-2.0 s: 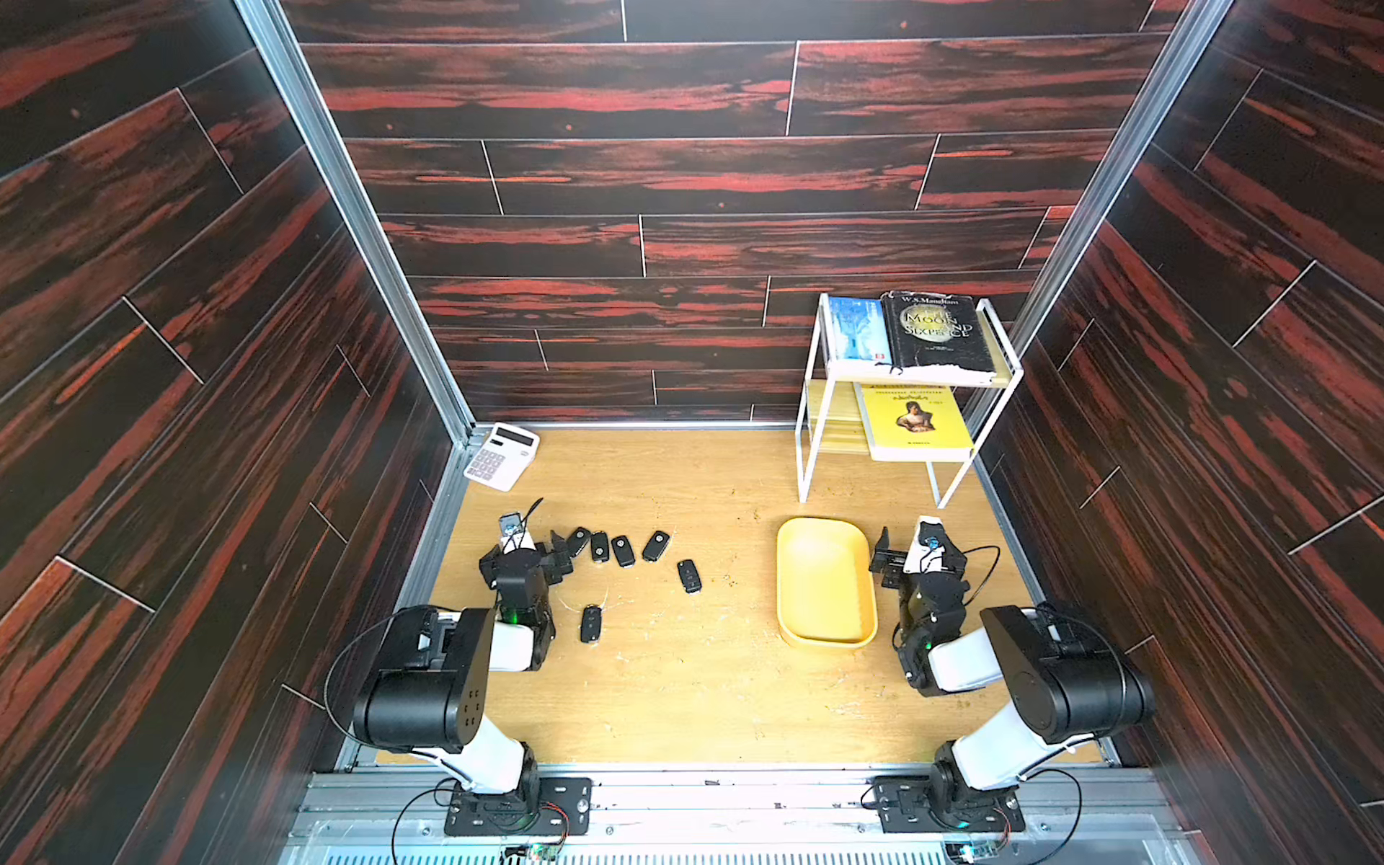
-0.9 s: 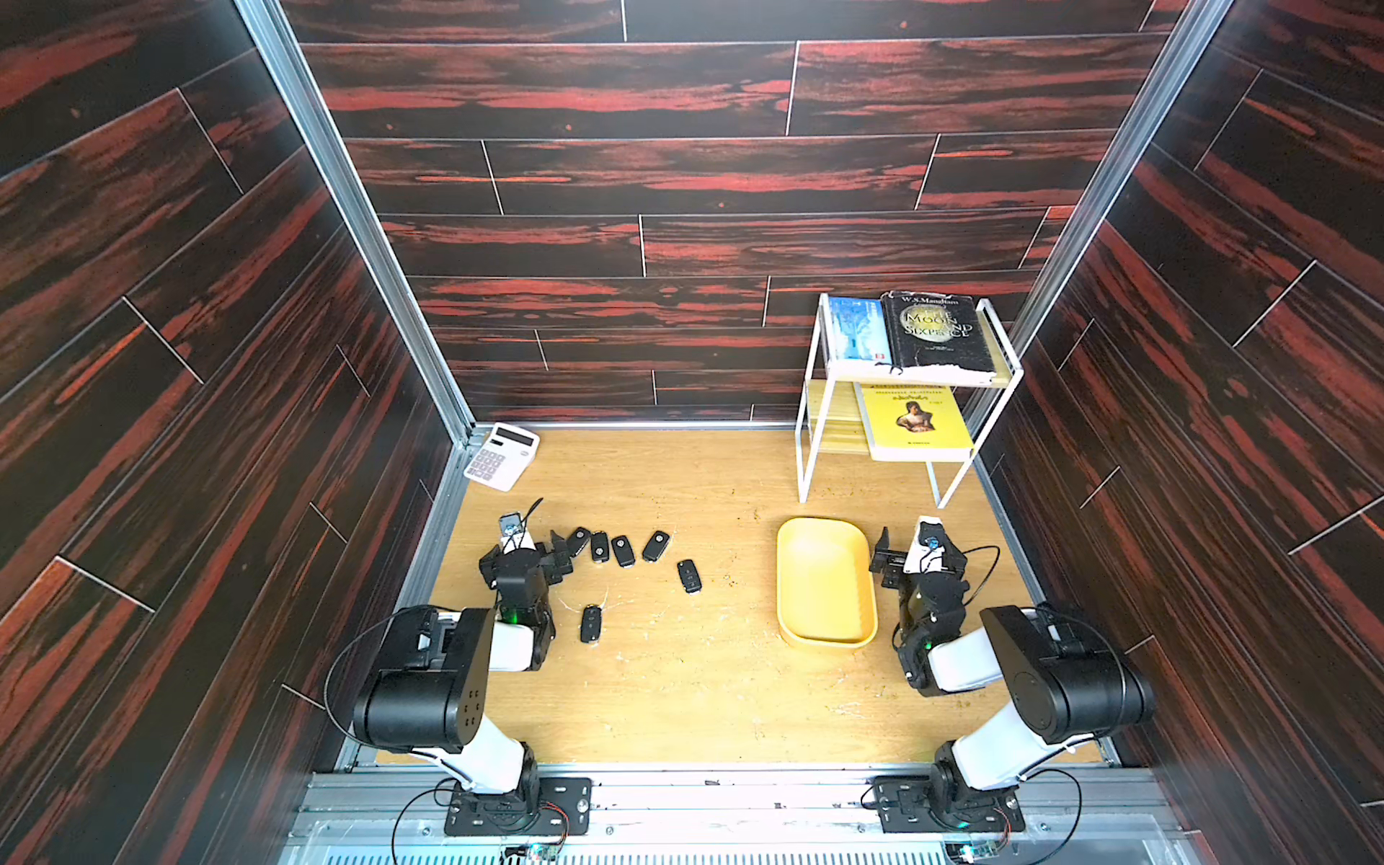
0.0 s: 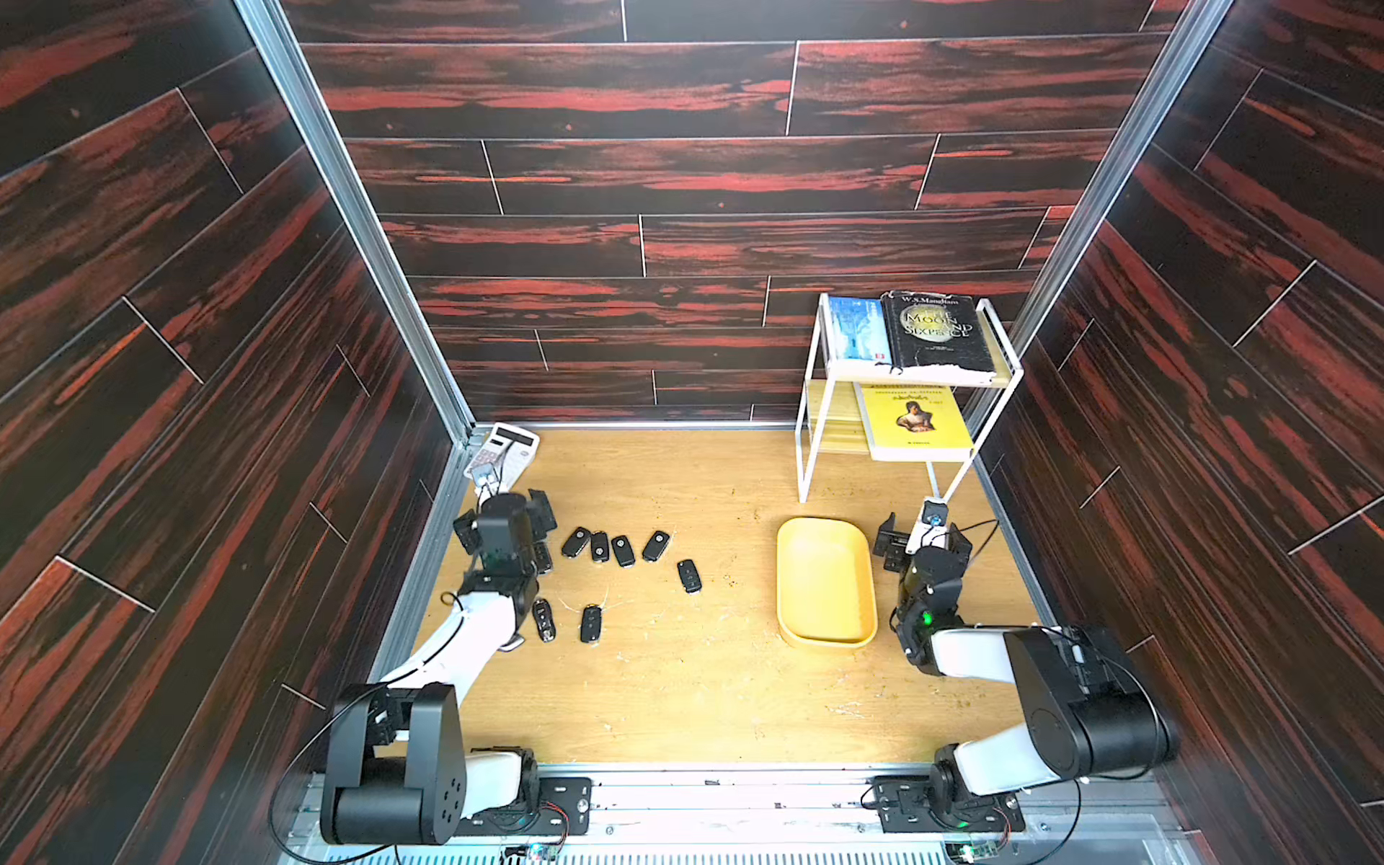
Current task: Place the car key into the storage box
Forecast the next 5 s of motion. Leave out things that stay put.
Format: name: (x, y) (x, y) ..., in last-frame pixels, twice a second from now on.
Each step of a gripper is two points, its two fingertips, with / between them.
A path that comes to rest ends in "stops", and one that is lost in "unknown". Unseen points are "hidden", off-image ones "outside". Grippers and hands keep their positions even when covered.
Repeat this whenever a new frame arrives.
black car key: hidden (512, 551) (512, 551) (512, 551) (512, 551) (512, 551) (512, 551) (512, 551) (513, 550) (532, 533) (575, 498)
left gripper: (461, 517)/(536, 491) (560, 432)/(586, 441) (613, 435)/(608, 476) (558, 481)/(577, 518) (537, 505)/(551, 535) (523, 507)/(534, 537) (515, 517)/(530, 541) (505, 539)/(532, 546) (505, 544)/(529, 547) (527, 532)/(544, 537) (580, 501)/(591, 510)
right gripper: (891, 515)/(965, 532) (895, 432)/(934, 430) (810, 485)/(806, 455) (756, 507)/(755, 499) (726, 559)/(730, 548) (725, 564)/(728, 554) (727, 562)/(731, 551) (727, 562)/(731, 552) (728, 562)/(731, 554) (732, 560)/(735, 551) (745, 556)/(746, 545)

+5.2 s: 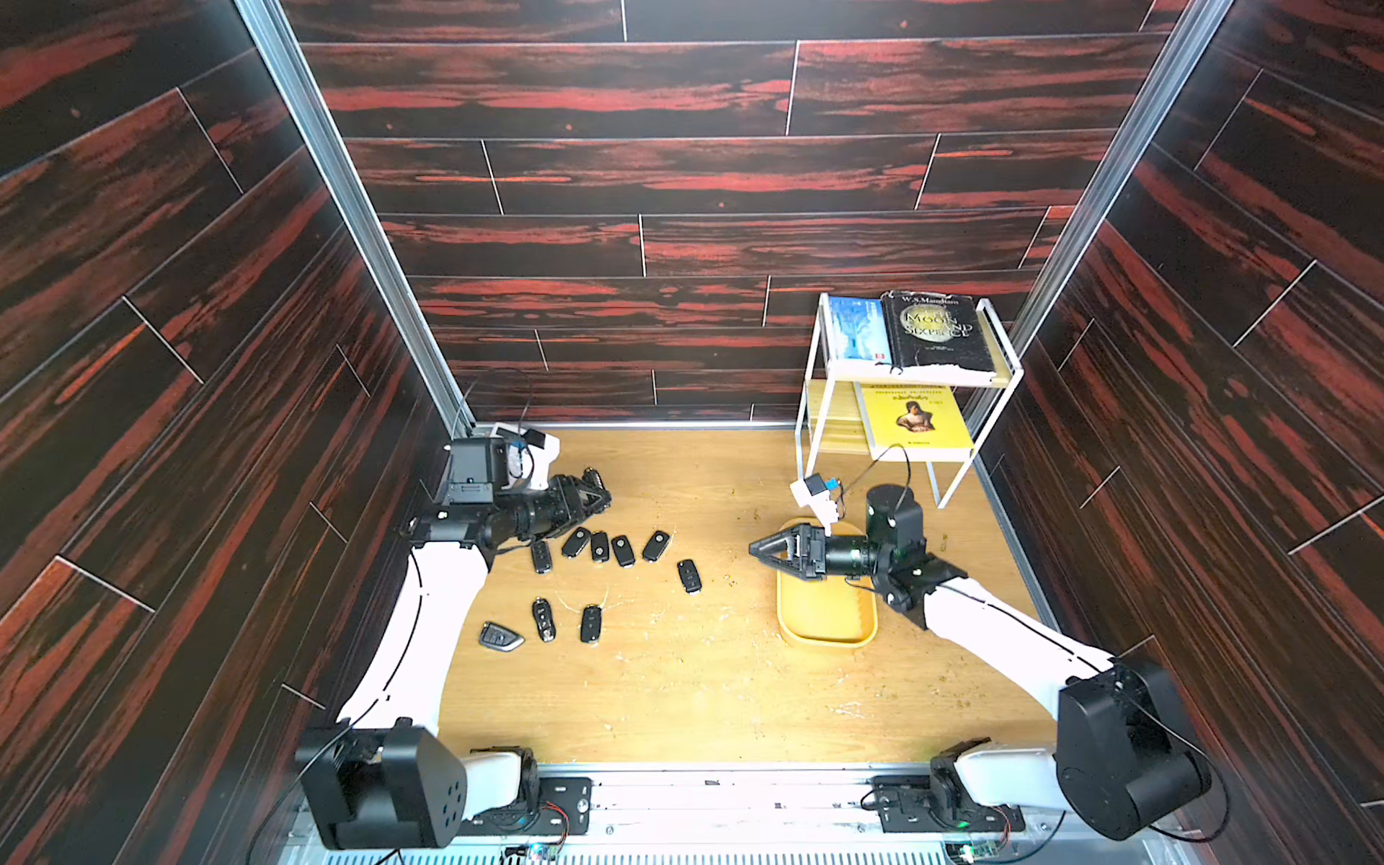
black car key: (592, 484) (636, 506) (679, 528) (693, 536) (701, 540) (706, 544) stops
left gripper: (601, 489)/(610, 500) (641, 511)/(648, 522) (680, 534)/(687, 545) (693, 541)/(699, 551) (699, 545)/(704, 554) (704, 548)/(708, 557) stops
right gripper: (750, 554)/(750, 543) (731, 557)/(737, 532) (711, 559)/(723, 521) (705, 562)/(717, 520) stops

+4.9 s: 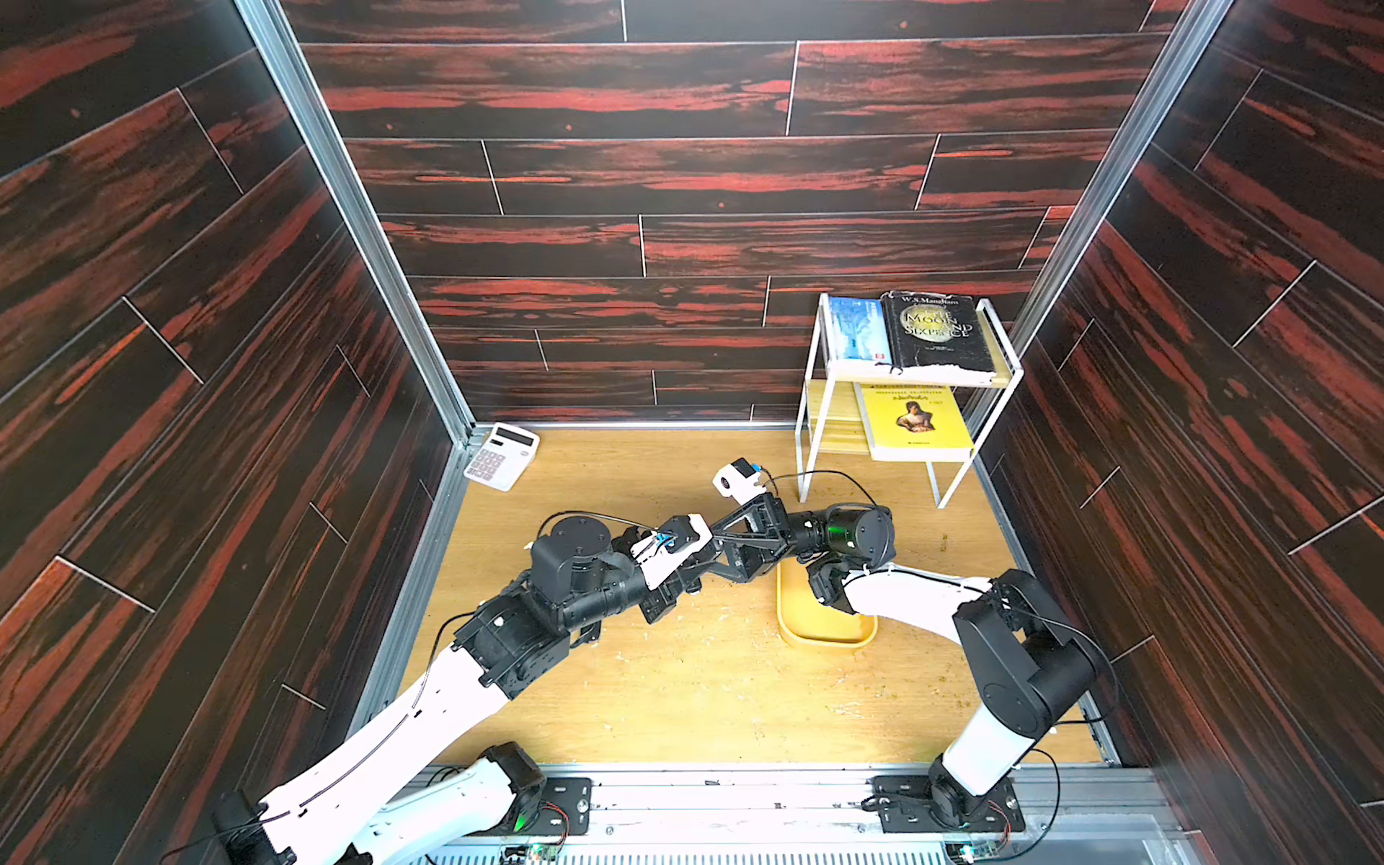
black car key: (712, 551) (709, 549) (711, 549) (706, 551) (734, 529) (775, 522) (809, 534) (801, 550) (790, 551) (780, 547) (774, 545)
left gripper: (707, 551)/(714, 562) (705, 549)/(712, 560) (707, 549)/(713, 560) (679, 522)/(718, 571) (640, 514)/(659, 577) (613, 504)/(612, 556) (591, 479)/(601, 520) (583, 484)/(596, 518) stops
right gripper: (701, 564)/(712, 525) (701, 562)/(709, 528) (703, 554)/(707, 538) (696, 553)/(701, 541) (723, 533)/(727, 521) (764, 528)/(768, 518) (798, 544)/(800, 533) (792, 561)/(795, 548) (781, 562)/(784, 548) (771, 560)/(774, 543) (768, 559)/(768, 539)

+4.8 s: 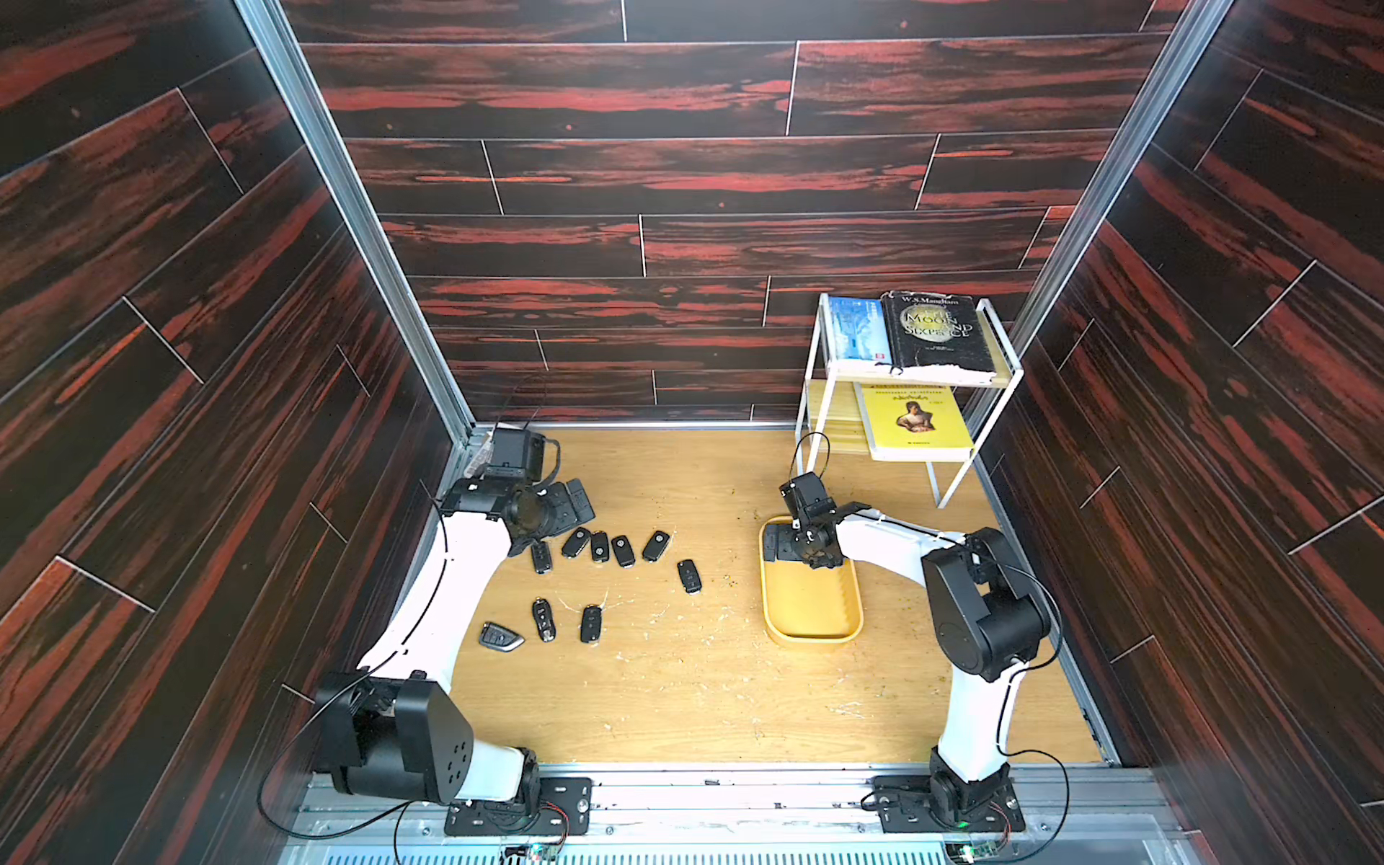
left gripper: (577, 480)/(595, 517) (576, 486)/(591, 520) (574, 492)/(586, 523) (569, 500)/(583, 528) (560, 510)/(580, 534) (551, 521)/(578, 539) (522, 561)/(577, 539) (515, 571)/(576, 540) (516, 571)/(568, 546) (521, 568)/(557, 552) (543, 548)/(563, 542)
right gripper: (765, 558)/(768, 541) (771, 560)/(769, 536) (777, 563)/(771, 532) (781, 568)/(772, 534) (782, 576)/(772, 545) (783, 584)/(772, 556) (778, 589)/(767, 563) stops

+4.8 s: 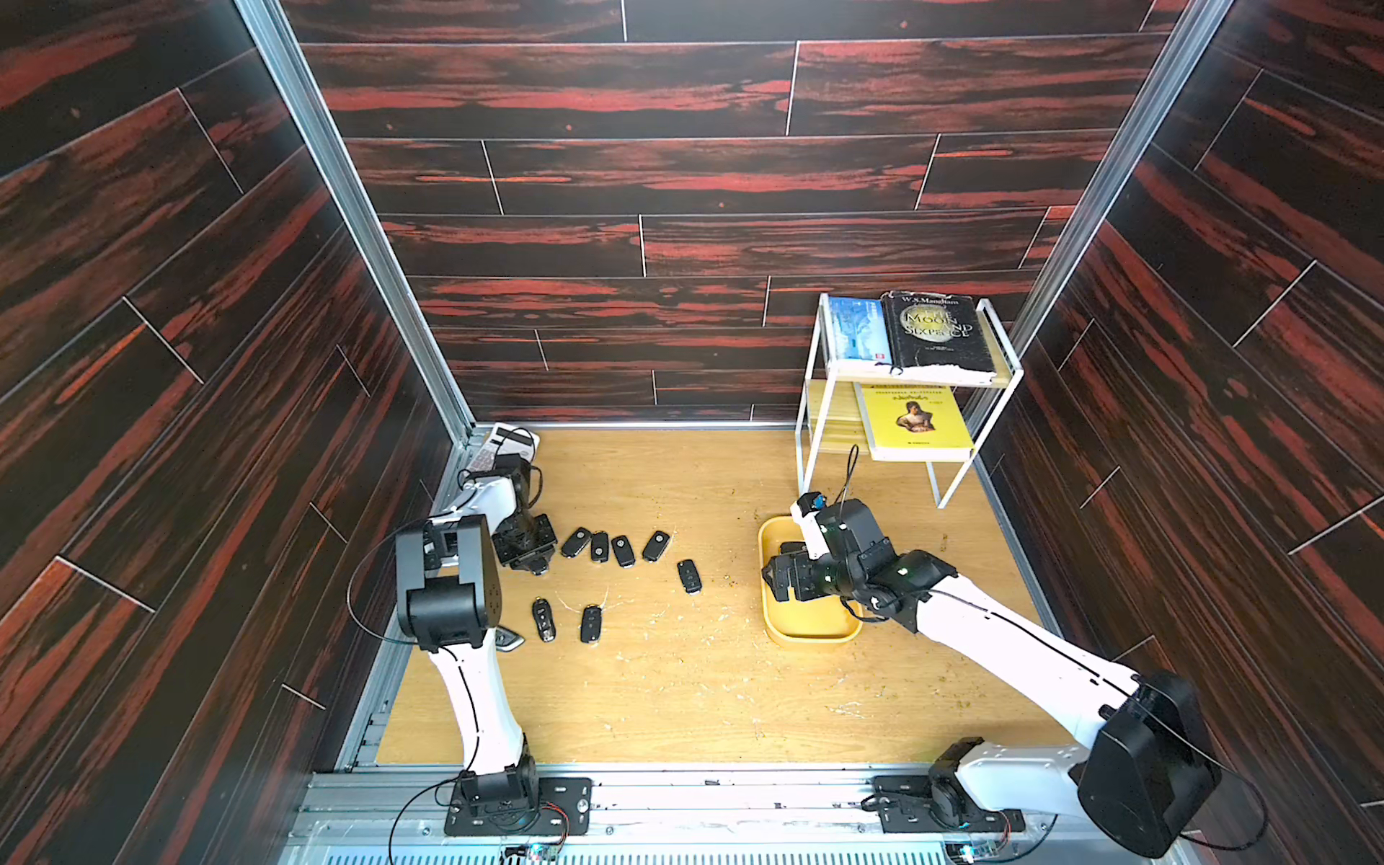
black car key: (539, 558) (570, 517) (601, 476) (669, 517) (705, 541) (715, 549) (712, 547) (710, 544) stops
left gripper: (528, 564)/(549, 556) (565, 523)/(584, 522) (603, 482)/(619, 489) (670, 524)/(680, 537) (705, 545)/(711, 559) (715, 551)/(719, 564) (712, 551)/(716, 564) (710, 549)/(715, 562) (707, 547)/(712, 560) stops
right gripper: (774, 593)/(763, 567) (756, 584)/(755, 557) (737, 575)/(746, 547) (716, 568)/(729, 532) (702, 564)/(715, 525) (695, 564)/(705, 524) stops

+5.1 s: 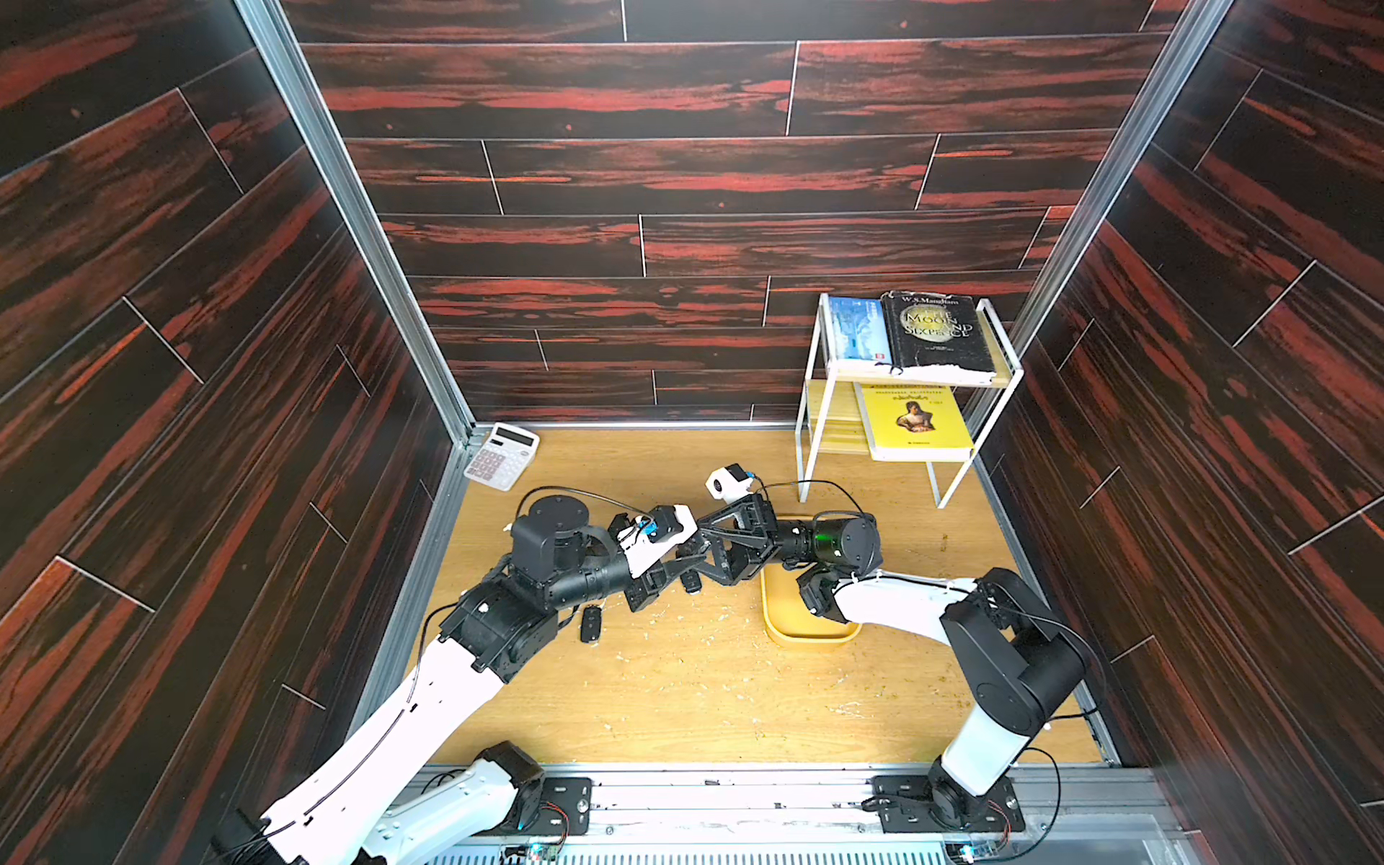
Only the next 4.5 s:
black car key: (699, 543) (694, 543) (693, 544) (691, 544) (697, 534) (731, 476) (759, 506) (786, 556) (781, 567) (770, 563)
left gripper: (699, 547)/(703, 558) (692, 545)/(701, 558) (674, 526)/(701, 559) (657, 508)/(701, 561) (636, 490)/(687, 556) (603, 476)/(621, 523) (584, 476)/(596, 516) (568, 479)/(582, 515) stops
right gripper: (690, 562)/(696, 523) (688, 558)/(694, 528) (685, 554)/(690, 531) (681, 550)/(687, 534) (685, 536)/(690, 525) (716, 480)/(720, 470) (747, 513)/(749, 501) (779, 569)/(777, 554) (775, 581)/(774, 564) (763, 577)/(763, 559)

